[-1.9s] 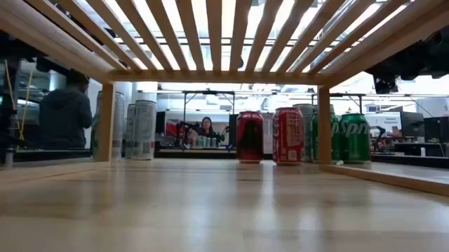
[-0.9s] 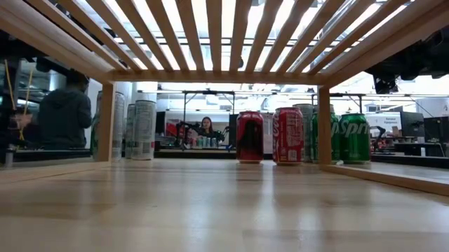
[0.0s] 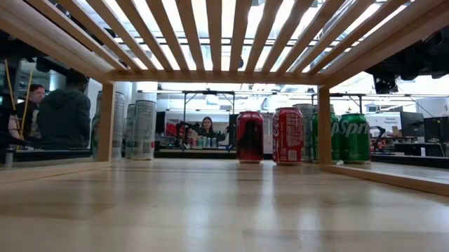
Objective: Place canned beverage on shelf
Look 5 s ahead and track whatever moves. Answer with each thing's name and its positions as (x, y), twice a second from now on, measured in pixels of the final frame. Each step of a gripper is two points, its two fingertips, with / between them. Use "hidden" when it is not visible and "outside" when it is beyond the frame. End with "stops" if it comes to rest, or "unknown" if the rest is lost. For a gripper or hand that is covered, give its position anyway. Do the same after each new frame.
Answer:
black robot gripper: (340, 71)/(358, 59) (340, 71)/(358, 59) (340, 71)/(358, 59) (340, 71)/(358, 59) (340, 71)/(358, 59) (340, 66)/(359, 55) (340, 54)/(362, 43) (341, 41)/(364, 30) (303, 37)/(331, 35) (281, 69)/(307, 74) (271, 88)/(295, 95)

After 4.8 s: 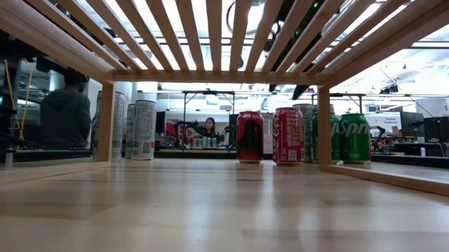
red Coca-Cola can: (288, 137) (288, 119) (287, 101) (286, 83) (300, 34) (311, 15) (316, 19) (312, 25) (309, 30) stops
black robot gripper: (271, 92)/(294, 99) (272, 82)/(297, 89) (273, 73)/(300, 78) (274, 64)/(302, 67) outside outside outside outside (285, 7)/(323, 4) (263, 20)/(298, 18) (241, 67)/(273, 66)

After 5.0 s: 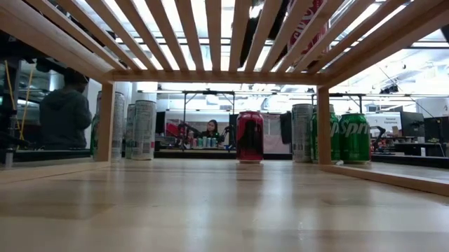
red Coca-Cola can with black patch: (250, 137) (249, 137) (248, 137) (249, 137) (255, 137) (259, 137) (258, 132) (257, 134) (255, 137) stops
black robot gripper: (241, 67)/(273, 66) (237, 87)/(268, 87) (233, 108)/(263, 107) (237, 120)/(259, 119) (253, 118)/(255, 118) (257, 118)/(258, 118) (259, 113)/(254, 113) (259, 114)/(253, 114) (260, 115)/(253, 114) (252, 112)/(258, 112) (244, 110)/(262, 110)

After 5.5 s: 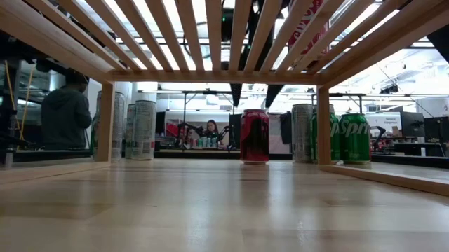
black robot gripper: (236, 108)/(267, 109) (236, 114)/(268, 115) (235, 121)/(267, 120) (245, 122)/(261, 121) (250, 122)/(263, 123) (250, 122)/(266, 125) (250, 122)/(265, 125) (249, 120)/(265, 122) (246, 113)/(265, 117) (244, 106)/(265, 111) (242, 105)/(265, 110)

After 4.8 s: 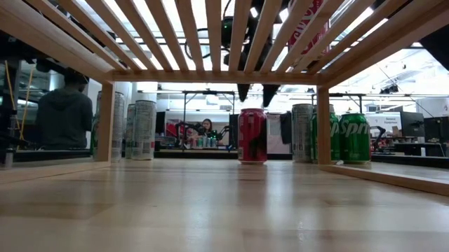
red Coca-Cola can with black patch: (253, 137) (253, 137) (253, 137) (253, 137) (250, 136) (246, 136) (243, 136) stops
black robot gripper: (243, 102)/(265, 108) (240, 109)/(266, 112) (238, 115)/(266, 117) (236, 121)/(266, 121) (241, 123)/(259, 122) (244, 122)/(249, 123) (238, 121)/(250, 123) (237, 121)/(248, 124) (237, 122)/(245, 124) (233, 106)/(240, 106) (235, 94)/(252, 101)

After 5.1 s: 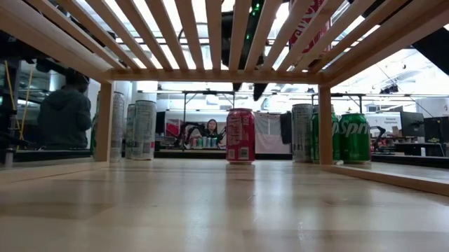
black robot gripper: (236, 92)/(255, 101) (221, 108)/(251, 113) (225, 119)/(255, 121) (230, 121)/(254, 122) (235, 121)/(251, 122) (228, 106)/(241, 106) (230, 90)/(253, 99) (224, 115)/(253, 115) (237, 120)/(253, 120) (244, 120)/(243, 120) (241, 120)/(243, 120)

